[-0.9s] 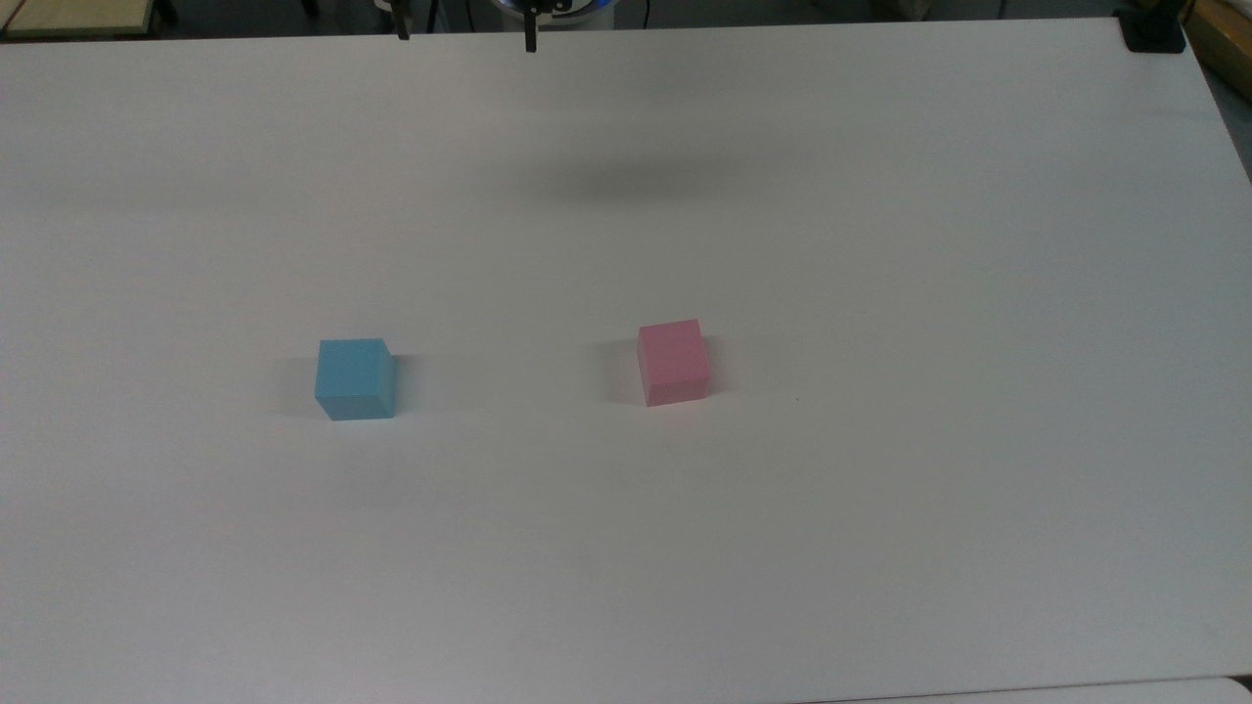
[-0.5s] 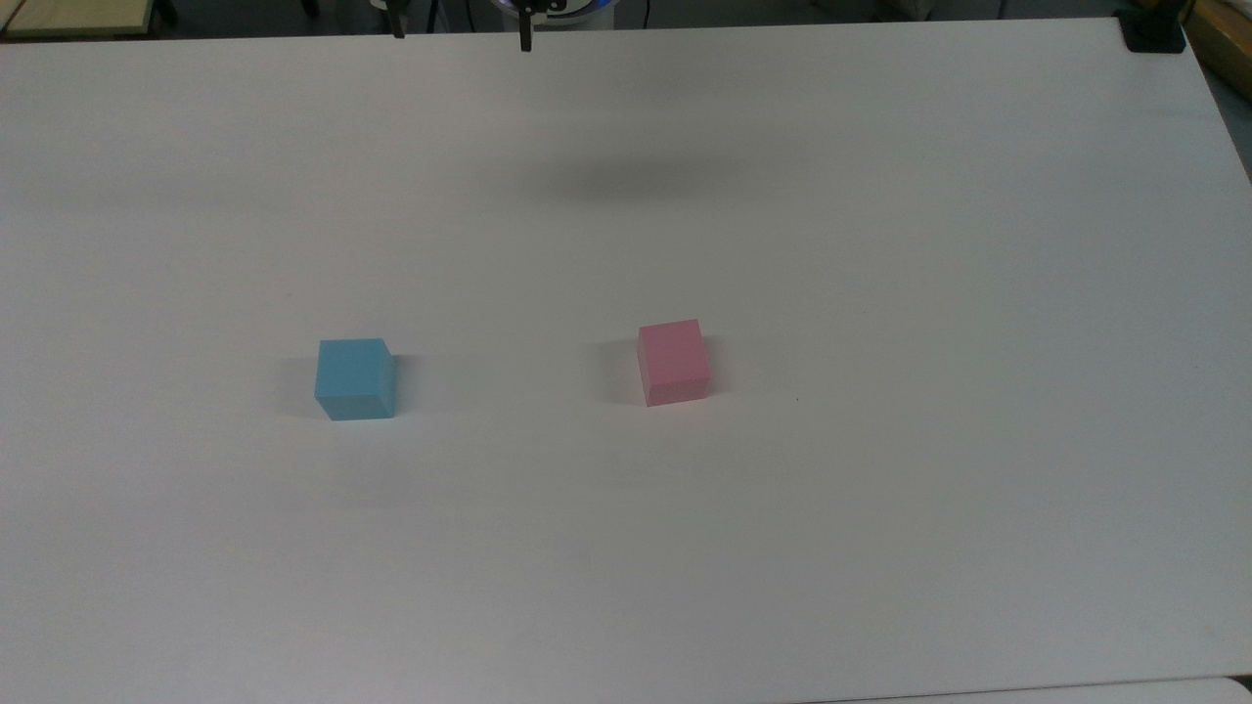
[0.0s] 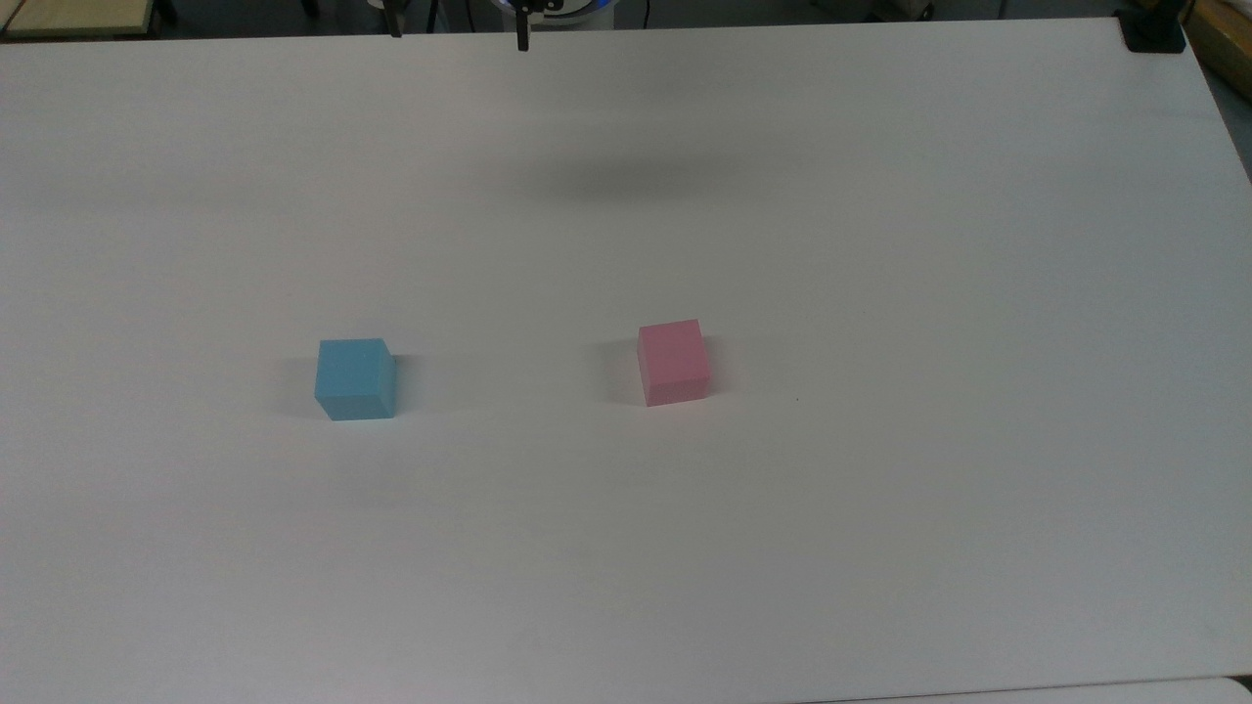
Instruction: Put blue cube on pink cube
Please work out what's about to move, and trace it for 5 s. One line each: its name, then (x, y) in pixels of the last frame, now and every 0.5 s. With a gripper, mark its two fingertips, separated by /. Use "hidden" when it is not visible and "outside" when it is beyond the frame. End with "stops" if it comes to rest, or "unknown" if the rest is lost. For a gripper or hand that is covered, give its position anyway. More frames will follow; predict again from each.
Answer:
blue cube: (356, 379) (356, 379) (356, 379) (356, 379) (356, 379) (356, 379) (356, 379) (343, 381) (316, 304) (365, 268) (532, 262)
gripper: (403, 31)/(518, 43) (402, 32)/(517, 44) (330, 48)/(443, 59) (263, 148)/(372, 162) (268, 263)/(367, 276) (294, 336)/(386, 342) (307, 364)/(390, 367) (314, 372)/(371, 373) (287, 308)/(351, 310) (276, 238)/(346, 240) (500, 256)/(569, 256)

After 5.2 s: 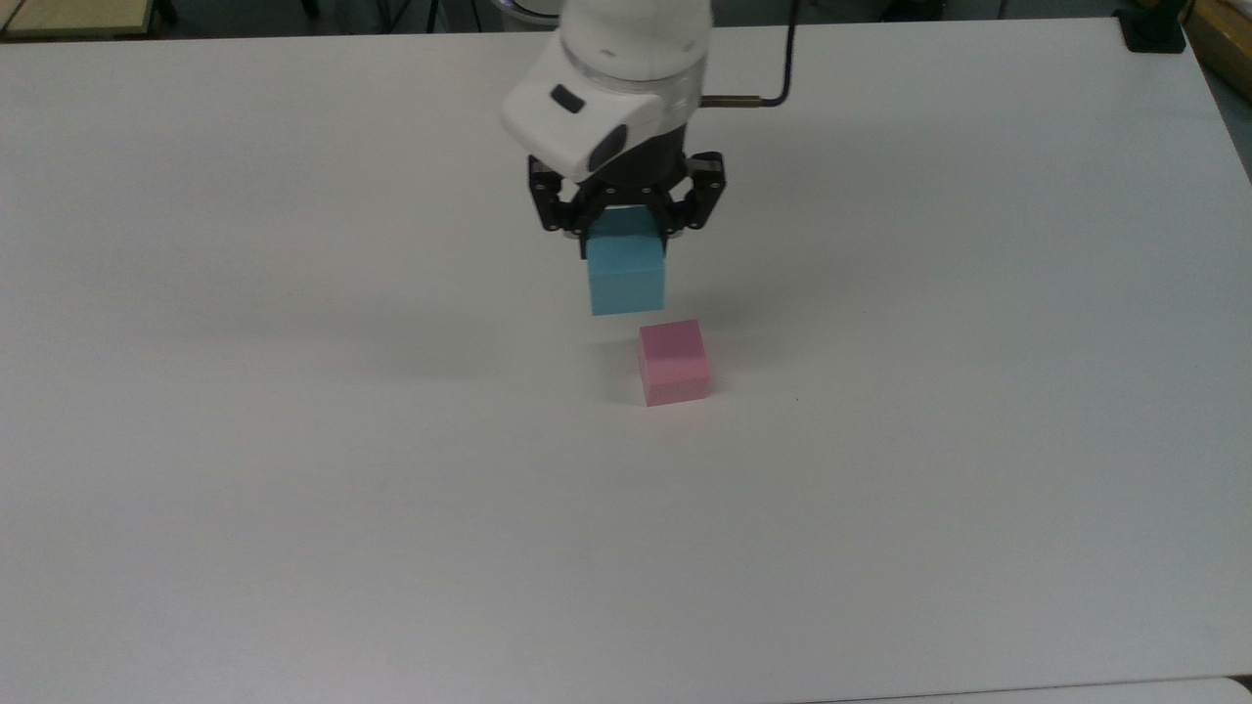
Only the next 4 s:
blue cube: (626, 260) (664, 267) (673, 313) (682, 330) stops
gripper: (585, 252)/(653, 251) (629, 255)/(694, 255) (639, 304)/(698, 303) (648, 318)/(705, 315) (646, 328)/(702, 325) (629, 325)/(707, 321) (628, 322)/(717, 317) (608, 247)/(705, 245) (475, 114)/(584, 129)

